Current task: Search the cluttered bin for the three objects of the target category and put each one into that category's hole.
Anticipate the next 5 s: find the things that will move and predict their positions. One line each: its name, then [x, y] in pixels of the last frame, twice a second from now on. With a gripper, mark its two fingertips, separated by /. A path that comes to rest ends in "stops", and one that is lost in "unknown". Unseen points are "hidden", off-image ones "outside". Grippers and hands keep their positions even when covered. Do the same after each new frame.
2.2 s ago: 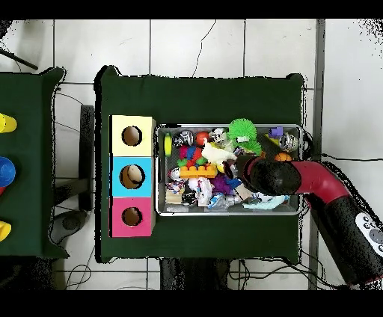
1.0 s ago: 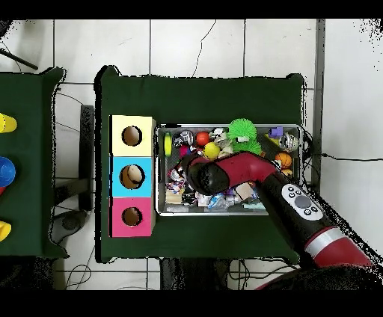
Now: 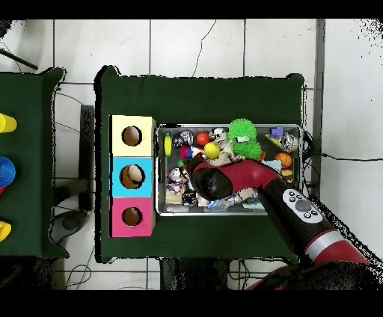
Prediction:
gripper: [188, 158]/[188, 158] [189, 157]/[189, 157] [185, 159]/[194, 152] [183, 158]/[191, 151] [181, 157]/[189, 150] [181, 156]/[189, 150] [181, 156]/[189, 150] [181, 155]/[189, 150] [181, 155]/[189, 149] [181, 155]/[189, 149] [185, 152]/[189, 149]

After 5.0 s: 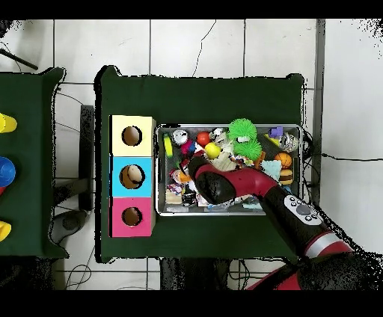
multicoloured pom-pom toy: [189, 154] [189, 154] [189, 155] [191, 158] [196, 160] stops
gripper: [184, 153]/[189, 150] [187, 150]/[187, 150] [190, 153]/[190, 153] [211, 163]/[211, 163] [226, 162]/[226, 162] [229, 160]/[229, 160] [236, 162]/[236, 162] [238, 160]/[238, 160] [236, 157]/[236, 157] [221, 154]/[221, 154] [221, 154]/[221, 154]

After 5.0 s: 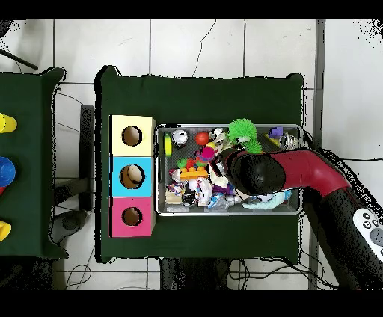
multicoloured pom-pom toy: [197, 158] [197, 159] [197, 159] [197, 159] [190, 158] [182, 156] stops
cream knitted cloth: [220, 166] [220, 166] [220, 166] [219, 166] [213, 165] [205, 163] [205, 162] [206, 160] [207, 161] [209, 161] [212, 160]
gripper: [221, 154]/[221, 154] [221, 156]/[221, 156] [221, 158]/[221, 158] [220, 159]/[220, 159] [215, 163]/[225, 156] [214, 161]/[223, 154] [192, 161]/[201, 153] [170, 164]/[177, 156] [175, 169]/[182, 161] [178, 168]/[186, 160] [182, 165]/[190, 158]

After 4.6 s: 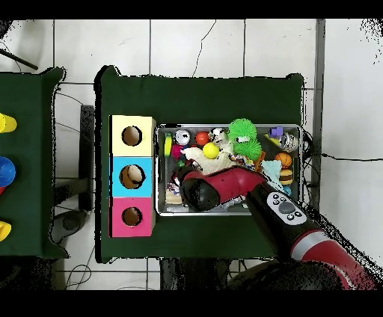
multicoloured pom-pom toy: [181, 156] [182, 156] [183, 156] [183, 156] [183, 156] [183, 156] [183, 155] [183, 154] [187, 156] [199, 158] [213, 161]
cream knitted cloth: [209, 161] [212, 159] [215, 158] [216, 158] [216, 158] [216, 158] [216, 158] [217, 157] [218, 157] [224, 158] [226, 161]
yellow ball: [211, 150] [211, 150] [211, 150] [211, 150] [211, 150] [211, 150] [211, 150] [211, 150] [213, 151] [219, 152] [221, 153]
long orange toy brick: hidden hidden hidden hidden hidden hidden hidden hidden [206, 182] [213, 184] [231, 190]
gripper: [178, 167]/[186, 160] [184, 165]/[193, 158] [192, 164]/[201, 157] [190, 165]/[199, 159] [188, 160]/[196, 154] [188, 157]/[197, 151] [194, 153]/[194, 153] [194, 152]/[194, 152] [202, 158]/[202, 158] [217, 163]/[217, 163] [229, 165]/[229, 165]

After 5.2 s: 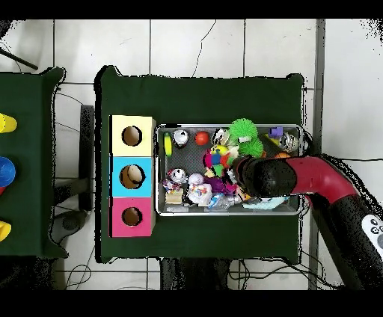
multicoloured pom-pom toy: [218, 161] [224, 161] [228, 160] [229, 158] [229, 156] [231, 154] [234, 153] [239, 154] [244, 157] [241, 160] [227, 161]
cream knitted cloth: [226, 161] [225, 163] [225, 164] [224, 164] [223, 163] [223, 162] [223, 162] [223, 161] [223, 161] [221, 160] [217, 160]
yellow ball: [220, 153] [215, 153] [212, 153] [212, 152] [211, 152] [211, 151] [211, 151] [211, 151] [210, 151] [206, 151] [201, 152]
long orange toy brick: [239, 192] [232, 192] [228, 193] stops
green spiky ball: [251, 148] [251, 148] [251, 147] [251, 147] [251, 146] [251, 145] [251, 144] [253, 143] [255, 142] stops
gripper: [231, 166]/[231, 166] [239, 165]/[239, 165] [244, 162]/[244, 162] [243, 160]/[243, 160] [243, 157]/[243, 157] [246, 153]/[246, 153] [249, 148]/[249, 148] [251, 151]/[251, 151] [258, 159]/[258, 159] [254, 164]/[254, 164] [239, 165]/[239, 165]

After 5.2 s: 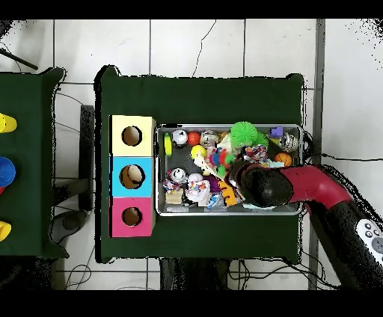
multicoloured pom-pom toy: [220, 161] [204, 168] [200, 178] [199, 178] [194, 180] [190, 178] [191, 175] [196, 170] [196, 168] stops
cream knitted cloth: [215, 159] [209, 160] [206, 163] [205, 163] stops
yellow ball: [199, 153] [186, 155] [180, 158] stops
white patterned cloth: [197, 191] [194, 193] [186, 197] [185, 198] [181, 199] stops
gripper: [230, 164]/[230, 164] [208, 170]/[208, 170] [204, 187]/[204, 187] [206, 187]/[206, 187] [202, 188]/[202, 188] [194, 187]/[194, 187] [193, 180]/[193, 180] [201, 174]/[201, 174] [203, 171]/[203, 171] [203, 171]/[203, 171] [200, 171]/[206, 167]

